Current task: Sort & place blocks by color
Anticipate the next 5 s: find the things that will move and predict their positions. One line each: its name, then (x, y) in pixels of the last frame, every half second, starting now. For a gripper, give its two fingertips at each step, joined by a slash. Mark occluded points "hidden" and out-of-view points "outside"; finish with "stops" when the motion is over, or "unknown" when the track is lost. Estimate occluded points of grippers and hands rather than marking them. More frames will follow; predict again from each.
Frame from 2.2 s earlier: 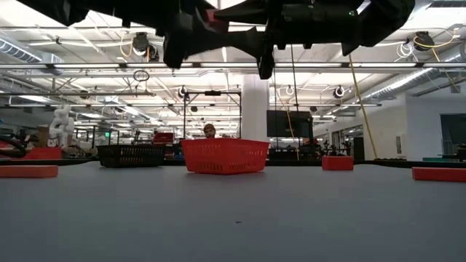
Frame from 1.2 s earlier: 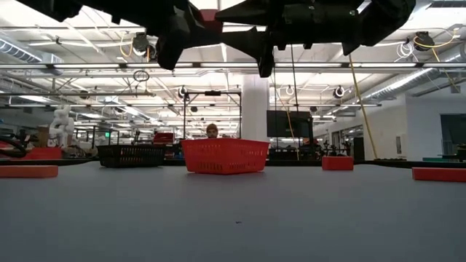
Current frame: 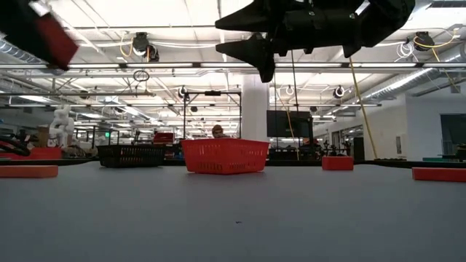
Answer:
flat orange block: (28, 172) (28, 172) (28, 172) (28, 172) (31, 172) (38, 171) (65, 163) (113, 128) (145, 105) (140, 124) (136, 138)
robot's left gripper: (63, 66)/(48, 54) outside (48, 113)/(31, 108) (40, 134)/(30, 138) (23, 164)/(2, 167) (33, 172)/(20, 175) (56, 169)/(50, 169) (105, 122)/(101, 119) (144, 107)/(148, 108) (131, 116)/(136, 116) (130, 116)/(140, 116)

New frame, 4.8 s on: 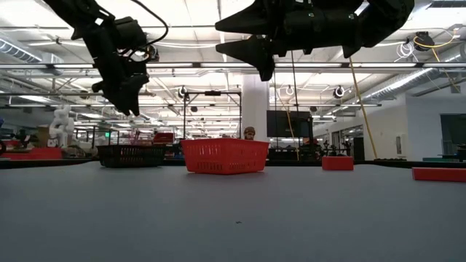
green triangular block: hidden hidden hidden hidden hidden hidden hidden hidden hidden (181, 68) (210, 90)
robot's left gripper: (131, 116)/(139, 116) (142, 115)/(151, 111) (144, 97)/(140, 82) (95, 30)/outside outside outside outside outside outside (164, 71)/(159, 68) (207, 97)/(205, 97)
robot's right gripper: (218, 29)/(219, 49) (218, 31)/(220, 50) (219, 33)/(220, 52) (219, 33)/(220, 52) (220, 31)/(221, 52) (223, 21)/(223, 46) (232, 0)/(228, 33) outside/(231, 27) outside/(231, 28) (255, 29)/(249, 57) (273, 79)/(272, 94)

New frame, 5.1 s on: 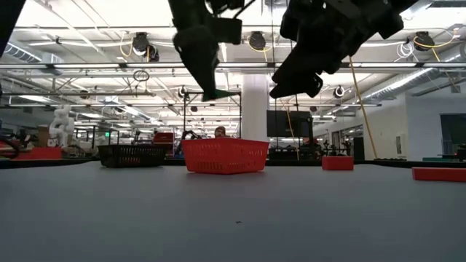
green triangular block: (218, 95) (213, 127) hidden hidden hidden hidden hidden hidden hidden hidden hidden
long red block: (443, 175) (443, 175) (443, 175) (443, 175) (443, 175) (443, 175) (443, 175) (443, 175) (436, 171) (356, 128) (300, 93)
robot's left gripper: (214, 100)/(213, 99) (212, 128)/(212, 128) (215, 125)/(218, 123) (212, 76)/(211, 62) (198, 77)/(195, 61) (195, 77)/(192, 61) (195, 78)/(192, 61) (192, 82)/(189, 66) (191, 82)/(187, 66) (193, 76)/(187, 68) (211, 31)/(198, 43)
robot's right gripper: (275, 80)/(274, 94) (282, 72)/(281, 83) (284, 78)/(285, 86) (295, 104)/(294, 111) (342, 130)/(340, 133) (431, 133)/(428, 138) outside (463, 173)/(451, 166) (459, 170)/(451, 166) (365, 127)/(358, 129) (281, 55)/(277, 70)

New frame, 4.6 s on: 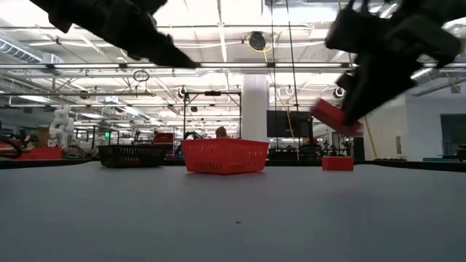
long red block: (336, 118) (291, 87) (246, 55) (236, 51) (225, 47) (221, 55) (191, 62) (76, 128) (15, 172) (6, 183) (6, 183)
robot's left gripper: (197, 66)/(189, 60) (215, 30)/(201, 42) (223, 29)/(205, 26) (219, 41)/(193, 33) (221, 40)/(211, 37) (216, 47)/(211, 46) (190, 58)/(185, 57) (108, 79)/(98, 74) (38, 81)/(23, 74) (91, 96)/(81, 88) (120, 111)/(107, 96)
robot's right gripper: (342, 118)/(336, 121) (273, 41)/(268, 59) (252, 47)/(246, 66) (231, 41)/(225, 59) (231, 43)/(225, 61) (225, 50)/(217, 79) (245, 86)/(237, 120) (258, 118)/(257, 135) (283, 118)/(287, 124) (303, 134)/(309, 129) (341, 146)/(341, 138)

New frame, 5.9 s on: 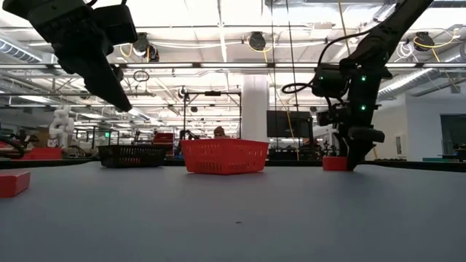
red rectangular block: (338, 163) (319, 140) (301, 116) (275, 77) (248, 38) (241, 34) (238, 37) (230, 33) (224, 29) hidden hidden
robot's left gripper: (130, 110)/(122, 96) (139, 105)/(131, 94) (188, 38)/(186, 45) (212, 37)/(214, 32) (226, 28)/(227, 19) (229, 25)/(229, 15) (241, 39)/(248, 30) (244, 38)/(247, 33) (217, 33)/(216, 27) (67, 57)/(53, 39) outside
robot's right gripper: (351, 170)/(345, 165) (348, 169)/(346, 167) (310, 124)/(307, 124) (255, 48)/(252, 49) (242, 46)/(240, 48) (242, 43)/(240, 45) (238, 53)/(236, 55) (238, 54)/(236, 58) (243, 84)/(245, 83) (244, 89)/(247, 88) (244, 92)/(248, 91)

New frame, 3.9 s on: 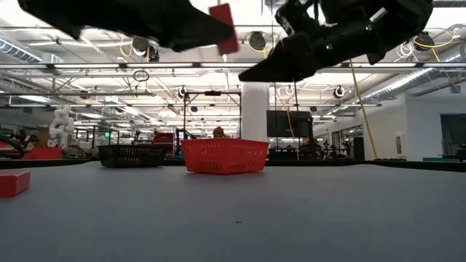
robot's left gripper: (231, 34)/(232, 30) (102, 47)/(92, 31) outside (29, 94)/outside (50, 117)/(28, 89) (48, 138)/(20, 119) (26, 182)/outside (43, 165)/outside (12, 163)/outside (19, 162)/outside (2, 191)/outside
robot's right gripper: (241, 79)/(243, 80) (244, 88)/(246, 87) (244, 92)/(248, 90) (242, 89)/(246, 87) (246, 97)/(249, 95) stops

